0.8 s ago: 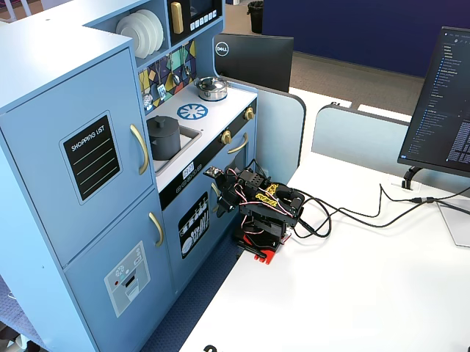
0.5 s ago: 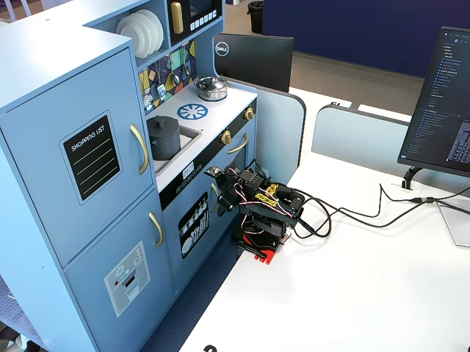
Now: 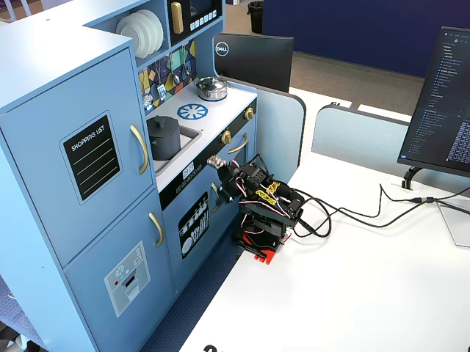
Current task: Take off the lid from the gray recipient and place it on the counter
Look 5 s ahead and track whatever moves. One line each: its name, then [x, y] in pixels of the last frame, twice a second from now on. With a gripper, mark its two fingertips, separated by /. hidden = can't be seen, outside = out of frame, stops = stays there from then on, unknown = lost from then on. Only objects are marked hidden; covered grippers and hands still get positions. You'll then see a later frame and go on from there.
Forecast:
gray pot lid: [162, 125] [162, 125] [162, 125] [162, 125] [162, 125] [162, 125] [161, 121] [183, 104] [202, 102] [205, 113] [205, 118]
black robot gripper: [215, 205]/[217, 203] [192, 159]/[197, 155] [174, 131]/[182, 125] [163, 130]/[175, 121] [156, 128]/[167, 120] [152, 126]/[159, 120] [152, 119]/[156, 115] [177, 100]/[181, 98] [197, 99]/[201, 96] [200, 110]/[204, 107] [198, 114]/[204, 112]

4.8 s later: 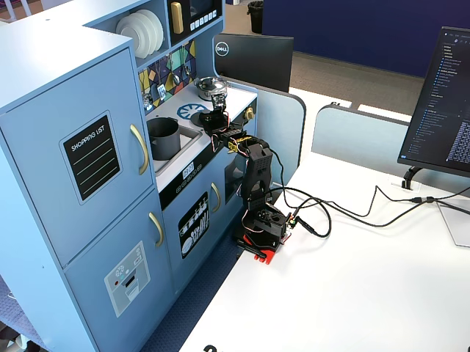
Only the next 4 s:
black robot gripper: [200, 114]/[203, 112] [195, 114]/[204, 112] [194, 114]/[207, 111] [200, 121]/[211, 118] [208, 137]/[215, 133] [217, 153]/[220, 149] [217, 176]/[220, 172] [218, 199]/[220, 196] [218, 217]/[220, 215]

